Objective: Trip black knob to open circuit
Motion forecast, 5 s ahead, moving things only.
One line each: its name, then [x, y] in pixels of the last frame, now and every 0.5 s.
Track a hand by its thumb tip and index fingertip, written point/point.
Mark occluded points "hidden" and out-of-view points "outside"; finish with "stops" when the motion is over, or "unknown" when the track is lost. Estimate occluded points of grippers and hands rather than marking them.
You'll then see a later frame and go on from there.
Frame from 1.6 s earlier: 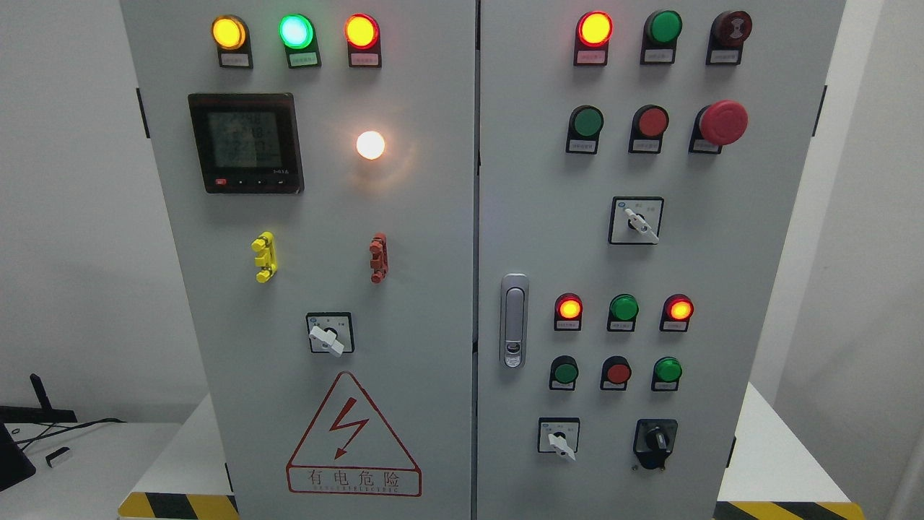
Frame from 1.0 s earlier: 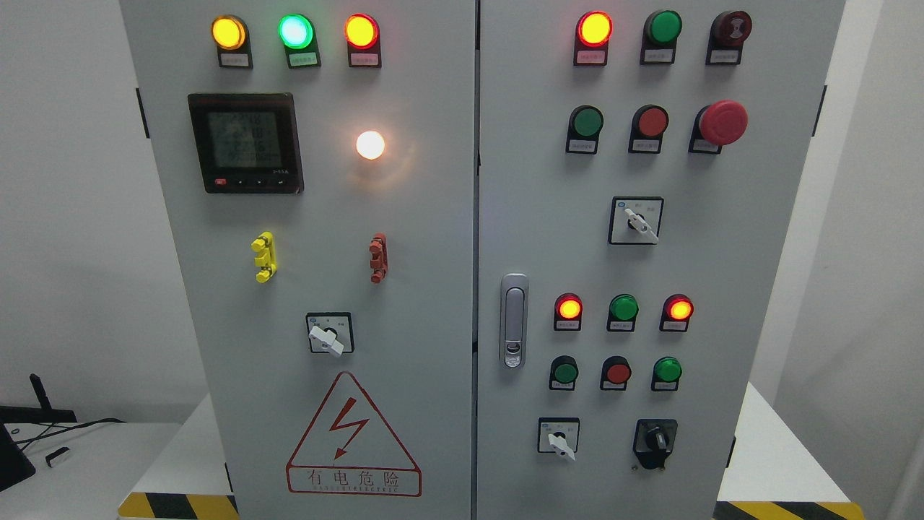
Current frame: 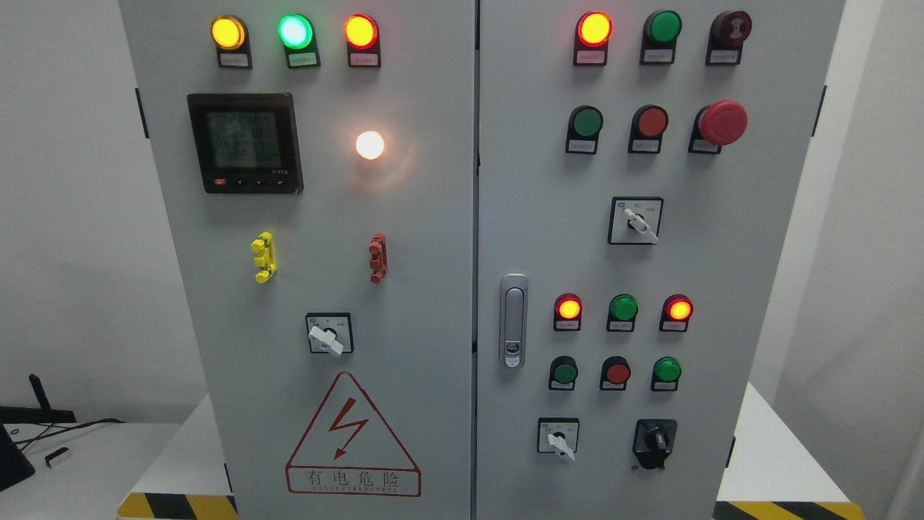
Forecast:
robot hand: outside outside outside outside outside outside outside outside outside [708, 518]/[737, 503] [691, 505]/[716, 490]

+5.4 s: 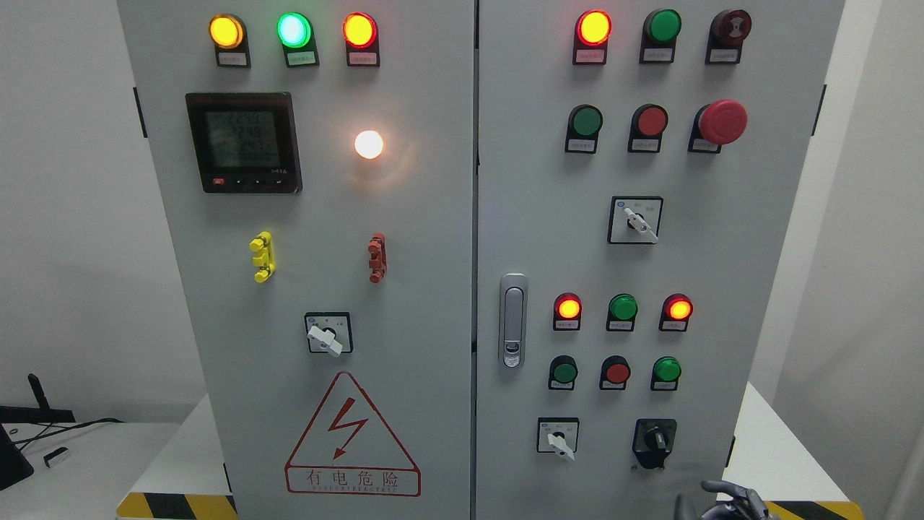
robot hand: [680, 495]/[702, 484] [670, 482]/[690, 472] [663, 472]/[683, 465] [660, 469]/[680, 464] [660, 468]/[680, 461] [660, 465]/[679, 459] [656, 461]/[674, 454] [651, 459]/[669, 453] [647, 456]/[664, 452] stops

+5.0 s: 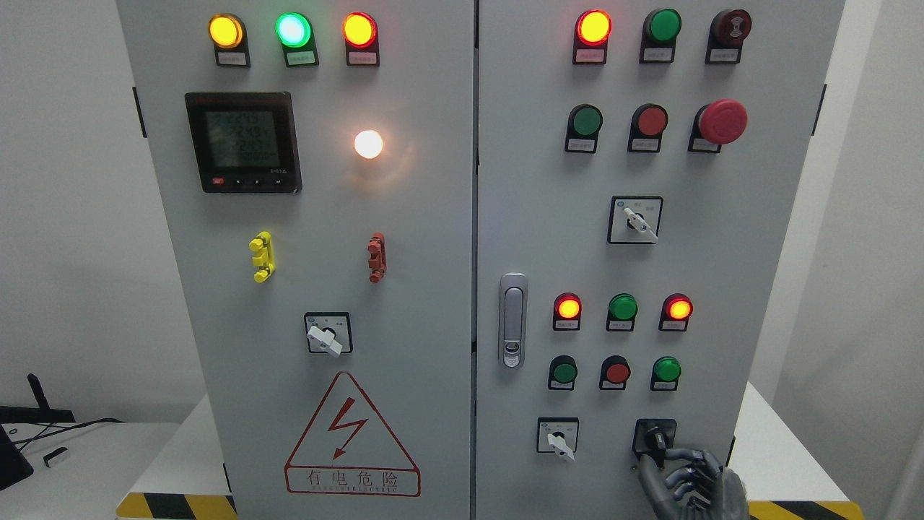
black rotary knob: [658, 442] [653, 442] [649, 441] [647, 441] [646, 441] [645, 441] [643, 440] stops
robot hand: [644, 456]/[664, 454] [638, 455]/[658, 454] [636, 454]/[656, 452] [634, 451]/[654, 451] [633, 449]/[652, 451] [630, 450]/[651, 453] [629, 449]/[649, 454] [627, 446]/[648, 454] stops

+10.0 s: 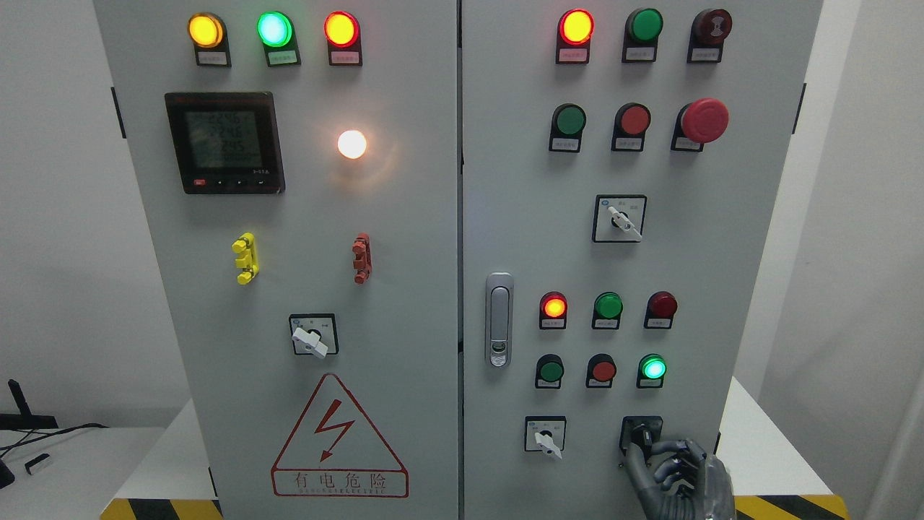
robot hand: [632, 445]/[651, 448] [632, 446]/[651, 448] [631, 448]/[651, 448] [631, 449]/[651, 448] [632, 451]/[653, 448] [638, 451]/[657, 446] [646, 454]/[665, 447] [648, 466]/[669, 456] [646, 487]/[670, 472] [649, 514]/[674, 503] outside

